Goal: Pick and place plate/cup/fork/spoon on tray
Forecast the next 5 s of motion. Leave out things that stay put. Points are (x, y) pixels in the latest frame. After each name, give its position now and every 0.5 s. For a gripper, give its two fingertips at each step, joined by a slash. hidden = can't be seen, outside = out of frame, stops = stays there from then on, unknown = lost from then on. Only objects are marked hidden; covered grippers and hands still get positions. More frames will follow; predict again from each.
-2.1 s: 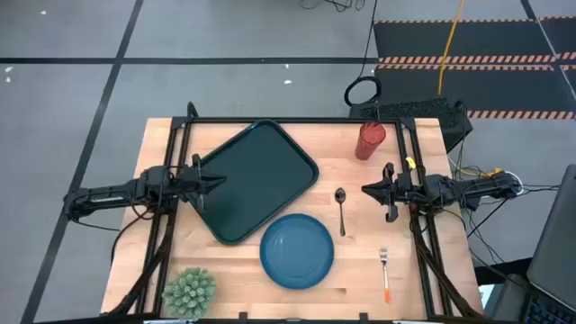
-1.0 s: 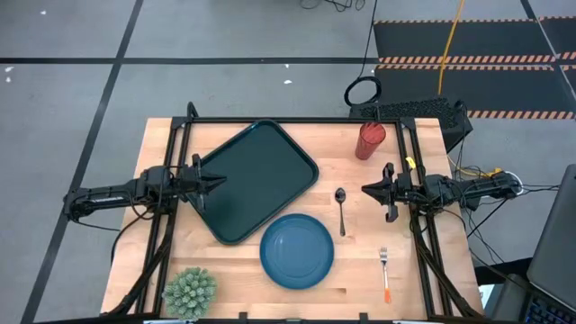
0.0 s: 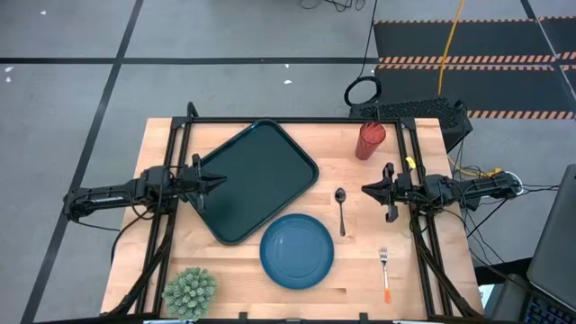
robot's left gripper: (227, 178)/(227, 180) (226, 178)/(227, 179) (221, 171)/(221, 172) (211, 143)/(211, 145) (246, 144)/(246, 146) (263, 192)/(263, 194) (276, 209)/(276, 219) (275, 213)/(275, 225) (276, 216)/(278, 224) (279, 219)/(281, 225) (277, 222)/(278, 227)
robot's right gripper: (362, 190)/(362, 189) (362, 190)/(362, 189) (362, 190)/(362, 189) (362, 188)/(362, 186) (379, 174)/(379, 173) (375, 174)/(375, 172) (367, 178)/(367, 176) stops

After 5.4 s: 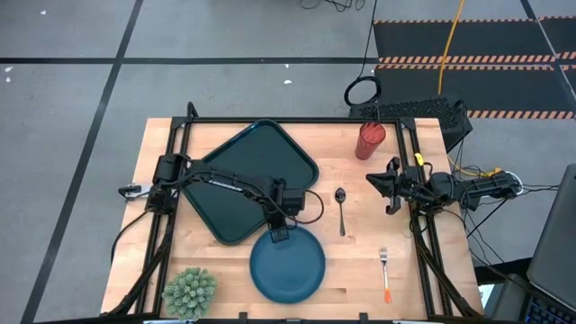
blue plate: (287, 264) (279, 238) (266, 208) (257, 190) (253, 183) (249, 176) (246, 179) stops
robot's left gripper: (278, 229)/(278, 229) (276, 216)/(277, 216) (252, 173)/(252, 173) (237, 160)/(237, 160) (231, 153)/(232, 154) (229, 152)/(230, 153) (225, 154)/(228, 157) (226, 154)/(229, 159) (253, 145)/(255, 151) (277, 176)/(279, 182) (286, 198)/(286, 206)
robot's right gripper: (366, 178)/(366, 177) (366, 178)/(366, 177) (366, 178)/(366, 177) (364, 180)/(364, 179) (364, 180)/(364, 179) (364, 180)/(364, 179) (364, 180)/(364, 179) (364, 181)/(364, 180) (361, 184)/(361, 182) (357, 183)/(358, 181) (352, 186)/(353, 179)

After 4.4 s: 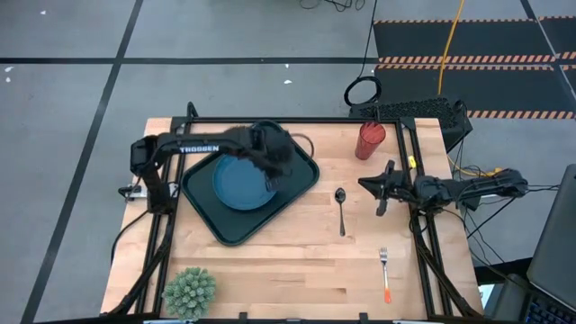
robot's left gripper: (277, 168)/(279, 174) (280, 194)/(281, 201) (297, 213)/(296, 220) (297, 212)/(296, 220) (306, 240)/(302, 247) (320, 228)/(317, 237) (277, 186)/(278, 195) (264, 195)/(266, 203) (258, 204)/(260, 211) (256, 210)/(258, 217) (255, 209)/(257, 217)
robot's right gripper: (358, 182)/(359, 181) (354, 186)/(355, 180) (333, 185)/(334, 177) (320, 178)/(321, 170) (320, 166)/(321, 155) (324, 151)/(327, 141) (310, 162)/(311, 154) (303, 165)/(303, 158) (310, 174)/(310, 167) (314, 187)/(313, 180) (309, 186)/(309, 179)

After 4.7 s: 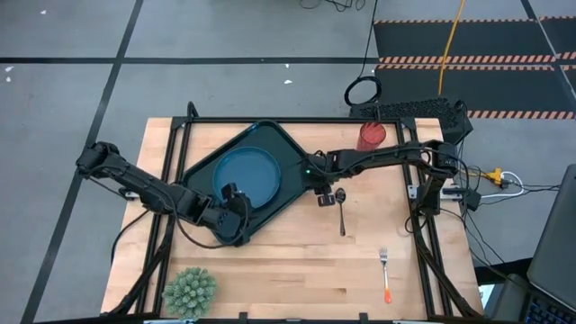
blue plate: (247, 178) (247, 178) (247, 178) (250, 179) (256, 181) (262, 186) (269, 192) (274, 198) (277, 203) stops
dark green tray: (249, 181) (249, 181) (249, 181) (252, 182) (259, 186) (265, 190) (271, 195) (277, 201) (281, 207) stops
robot's left gripper: (256, 210)/(258, 217) (253, 206)/(255, 213) (246, 205)/(248, 212) (236, 205)/(239, 211) (234, 206)/(237, 212) (230, 204)/(233, 210) (229, 204)/(232, 210) (230, 203)/(232, 209) (230, 203)/(232, 209) (229, 200)/(231, 206) (219, 195)/(222, 200)
robot's right gripper: (311, 187)/(310, 181) (303, 178)/(303, 172) (307, 179)/(307, 173) (309, 181)/(309, 174) (316, 188)/(317, 182) (322, 199)/(324, 193) (327, 213)/(330, 208) (330, 229)/(334, 224) (330, 240)/(335, 236) (330, 241)/(335, 236) (328, 212)/(332, 207)

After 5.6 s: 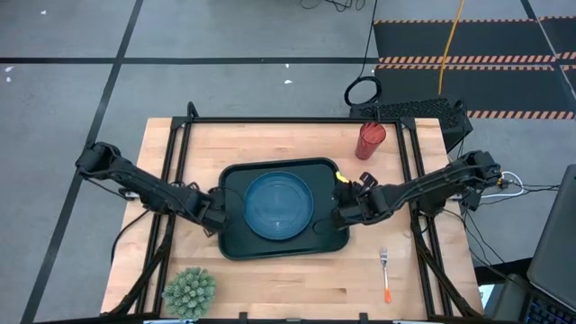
blue plate: (278, 205) (278, 205) (279, 205) (288, 205) stops
dark green tray: (283, 209) (283, 209) (283, 209) (292, 208) stops
robot's left gripper: (206, 207)/(209, 213) (211, 212)/(212, 219) (214, 198)/(216, 204) (226, 193)/(229, 199) (224, 186)/(227, 192) stops
robot's right gripper: (339, 194)/(344, 188) (343, 196)/(348, 190) (341, 199)/(345, 193) (343, 198)/(347, 193) (360, 194)/(365, 190) (369, 196)/(374, 191) (366, 194)/(371, 192) (360, 191)/(365, 189) (359, 192)/(364, 190) (357, 194)/(361, 192) (359, 194)/(360, 194)

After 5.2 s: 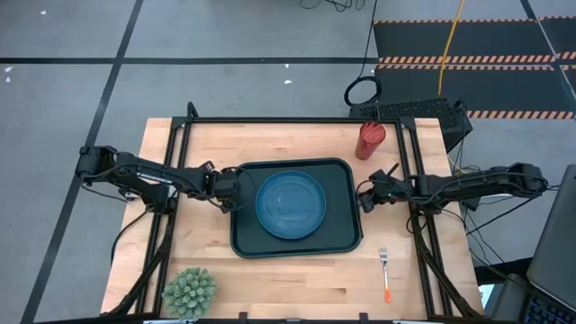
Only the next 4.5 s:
metal spoon: (360, 214) (371, 214) (361, 211) (353, 212) (349, 216) (344, 219) (334, 220) (310, 217) (283, 215) (260, 213)
robot's left gripper: (225, 182)/(228, 188) (225, 182)/(228, 188) (225, 182)/(228, 188) (226, 183)/(229, 189) (228, 188)/(230, 194) (233, 186)/(235, 191) (235, 183)/(237, 188) (235, 181)/(237, 187) (238, 176)/(241, 182) (241, 175)/(244, 182)
robot's right gripper: (360, 195)/(360, 195) (371, 193)/(371, 193) (357, 186)/(357, 186) (349, 189)/(349, 189) (347, 190)/(347, 190) (341, 194)/(341, 194) (332, 194)/(332, 194) (308, 191)/(308, 191) (280, 187)/(280, 187) (256, 187)/(256, 187)

